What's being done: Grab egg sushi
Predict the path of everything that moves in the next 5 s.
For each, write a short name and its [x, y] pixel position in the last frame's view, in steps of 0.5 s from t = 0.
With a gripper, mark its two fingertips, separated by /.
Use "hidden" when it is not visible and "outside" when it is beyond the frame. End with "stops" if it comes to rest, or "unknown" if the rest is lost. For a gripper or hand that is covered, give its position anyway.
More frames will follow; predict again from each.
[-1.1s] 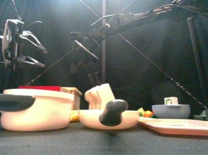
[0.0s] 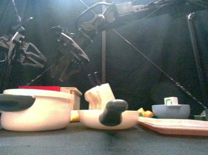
left gripper: [46, 61]/[43, 67] [45, 61]/[43, 67] [46, 61]/[43, 68] [44, 62]/[40, 68] [43, 62]/[38, 69] [43, 63]/[38, 69] stops
right gripper: [52, 76]/[62, 81] [45, 84]/[56, 88] [45, 92]/[55, 94] [44, 93]/[54, 96] [43, 95]/[53, 98] [42, 96]/[51, 98] [40, 95]/[48, 98] [37, 94]/[46, 98] [38, 96]/[46, 99] [40, 101]/[48, 104] [45, 102]/[53, 105]

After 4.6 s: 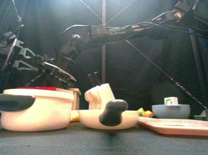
wooden box with red side: [48, 104] [49, 104] [49, 104] [49, 104] [48, 104] [48, 104] [49, 104] [52, 104] [55, 104] stops
right gripper: [41, 102]/[48, 105] [46, 103]/[54, 105] [49, 97]/[57, 99] [47, 90]/[57, 93] [41, 93]/[52, 96] [41, 95]/[51, 98] [42, 97]/[52, 100] [45, 98]/[55, 101] [48, 100]/[59, 102] [48, 101]/[59, 104] [53, 110]/[60, 112]

